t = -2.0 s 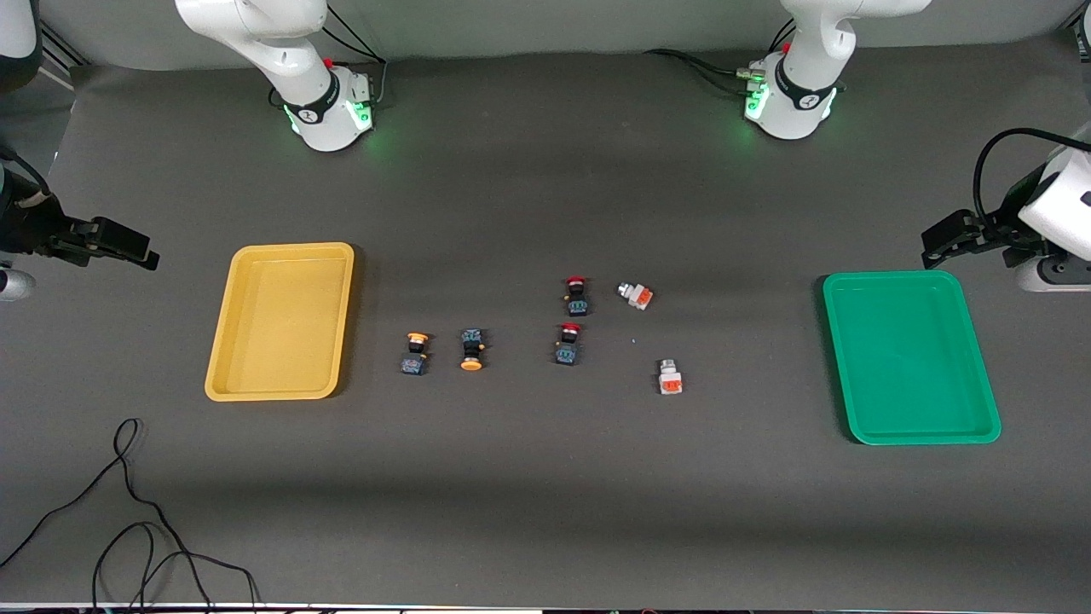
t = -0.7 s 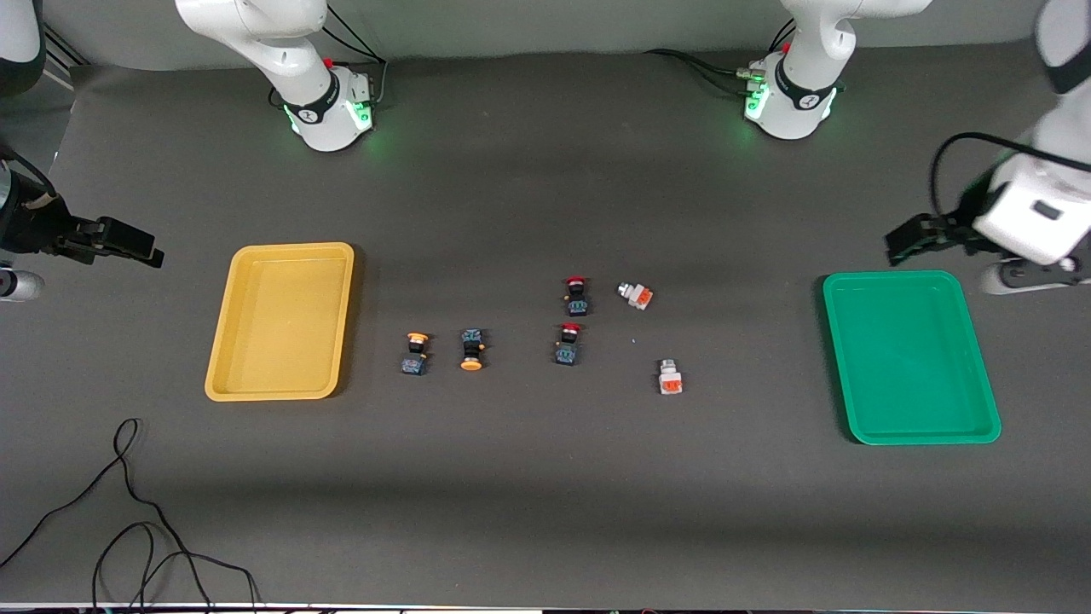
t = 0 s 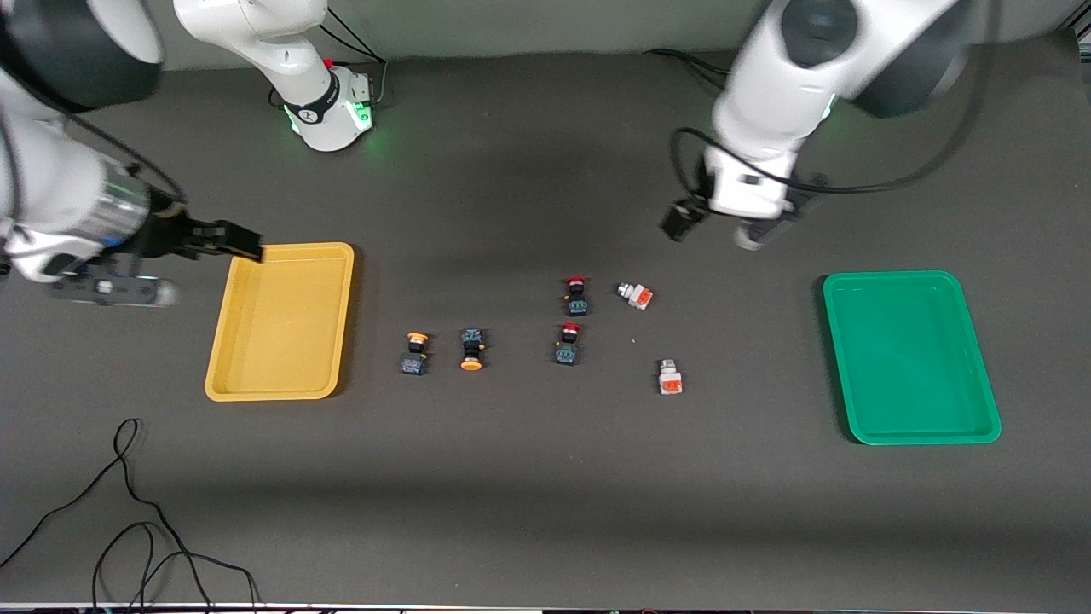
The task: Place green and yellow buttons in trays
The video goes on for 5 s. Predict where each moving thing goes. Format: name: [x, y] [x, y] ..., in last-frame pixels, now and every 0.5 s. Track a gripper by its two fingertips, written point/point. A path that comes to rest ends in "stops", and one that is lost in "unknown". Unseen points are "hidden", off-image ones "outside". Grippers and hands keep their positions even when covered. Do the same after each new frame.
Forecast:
yellow-capped black button: [414, 353] [414, 353] [414, 353] [414, 353] [414, 353] [414, 353] [404, 349] [344, 324] [274, 312] [293, 321] [307, 329]
white and orange button: [636, 295] [636, 295] [636, 295] [636, 295] [636, 295] [636, 295] [636, 292] [690, 285] [848, 306] [871, 341] [877, 361]
robot's left gripper: [682, 237]/[728, 204] [638, 231]/[671, 190] [629, 272]/[659, 235] [635, 310]/[662, 276] [633, 318]/[658, 285] [628, 309]/[647, 286] [630, 308]/[642, 294] [669, 281]/[687, 267] [864, 307]/[889, 301] [905, 340]/[928, 340] [863, 363]/[883, 362]
robot's right gripper: [197, 254]/[257, 256] [308, 290]/[363, 291] [353, 323]/[401, 327] [379, 350]/[422, 355] [387, 356]/[430, 361] [393, 360]/[428, 364] [399, 362]/[418, 365] [334, 331]/[356, 334] [261, 322]/[283, 323] [287, 330]/[306, 331] [298, 336]/[316, 337]

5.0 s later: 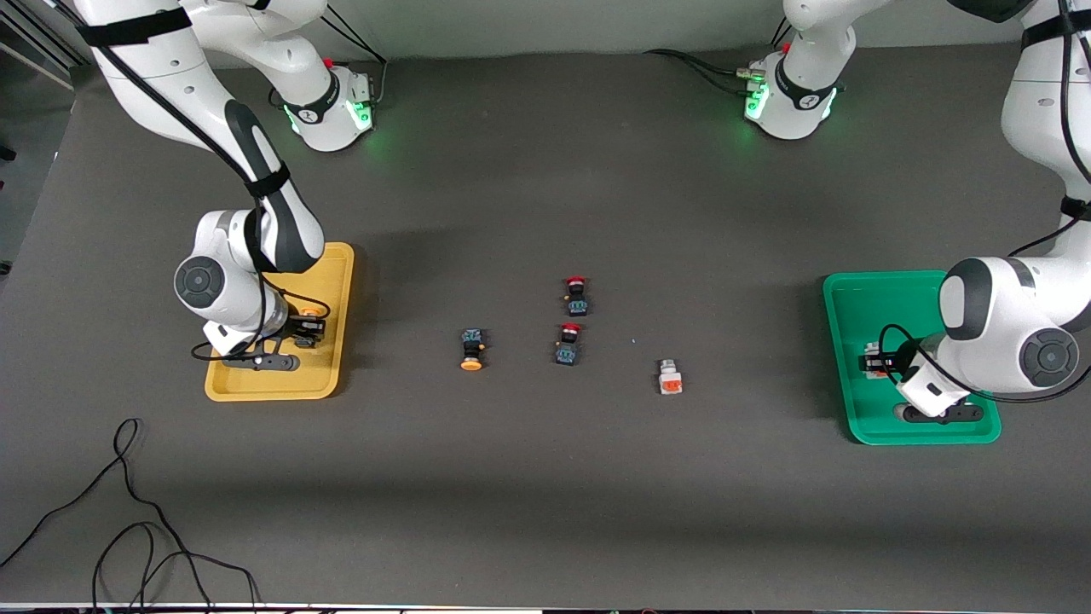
yellow-capped black button: [472, 350] [472, 350] [472, 350] [472, 350] [472, 350] [472, 350] [472, 350] [461, 349] [417, 343] [296, 323] [218, 317]
white and orange button: [670, 377] [670, 377] [670, 377] [670, 377] [670, 377] [670, 377] [670, 377] [669, 376] [676, 373] [785, 347] [966, 334]
robot's left gripper: [863, 363]/[883, 363] [861, 366]/[897, 362] [900, 365]/[953, 358] [863, 353]/[925, 352] [703, 351]/[757, 346] [662, 358]/[711, 356] [649, 376]/[693, 373] [659, 385]/[691, 381] [668, 385]/[688, 383] [761, 347]/[786, 345] [952, 340]/[978, 341]
robot's right gripper: [299, 336]/[317, 337] [283, 333]/[323, 335] [279, 317]/[322, 321] [351, 319]/[395, 328] [407, 331]/[451, 341] [438, 342]/[481, 350] [445, 347]/[484, 355] [459, 354]/[477, 358] [419, 350]/[435, 353] [272, 324]/[289, 325] [213, 325]/[229, 323]

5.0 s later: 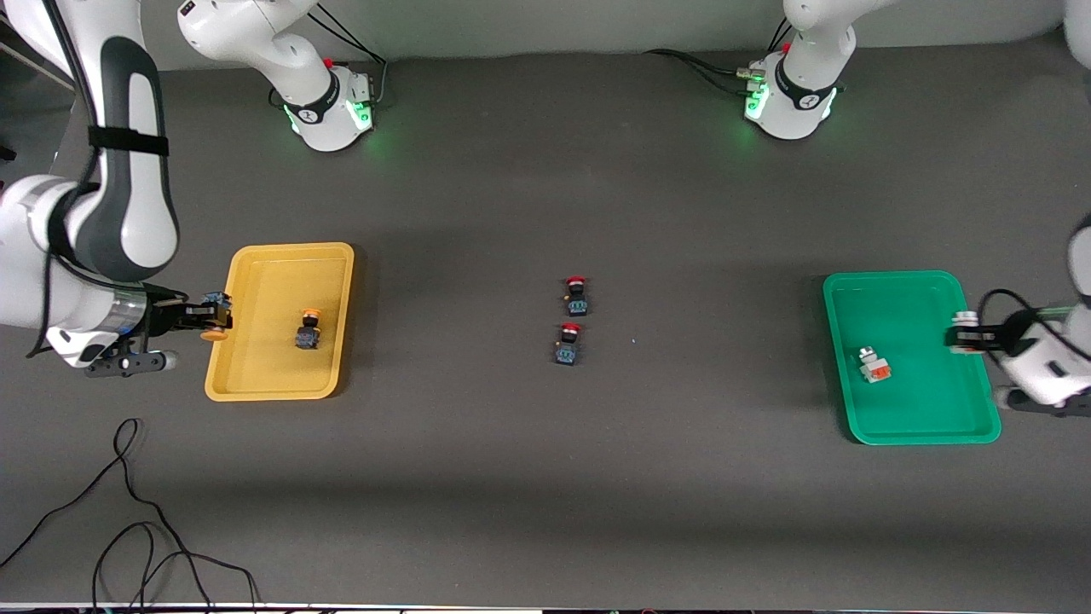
yellow-capped black button: [216, 317] [236, 322] [261, 338] stops
white and orange button: [967, 333] [964, 361] [951, 374] stops
robot's left gripper: [945, 340]/[971, 342] [948, 369]/[970, 371] [939, 378]/[963, 380] [959, 383]/[1012, 386] [1036, 319]/outside [1032, 243]/outside [991, 224]/[1081, 233] [940, 233]/[1020, 242] [947, 238]/[1027, 244] [945, 239]/[1025, 243] [934, 255]/[1011, 258]
robot's right gripper: [213, 325]/[229, 323] [238, 333]/[253, 331] [258, 348]/[273, 345] [250, 353]/[284, 347] [212, 349]/[252, 339] [166, 311]/[216, 304] [109, 258]/[175, 257] [112, 257]/[178, 258] [116, 258]/[182, 259] [121, 277]/[186, 276] [94, 279]/[159, 275]

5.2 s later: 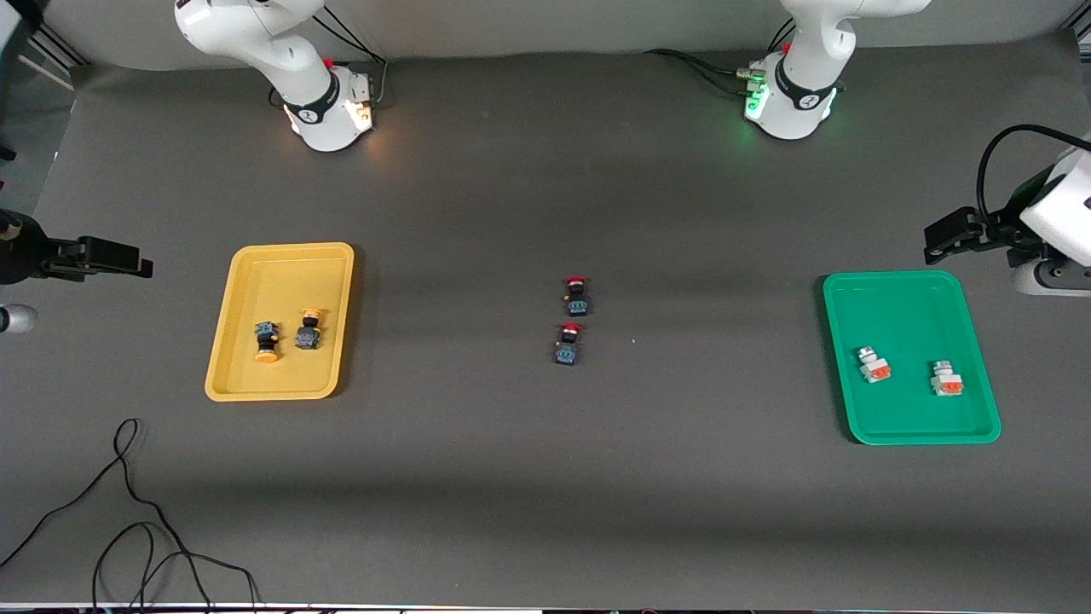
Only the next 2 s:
robot's right gripper: [88, 274]/[150, 270] [88, 262]/[150, 258] [101, 252]/[165, 247] [81, 261]/[149, 257] [90, 271]/[157, 266]

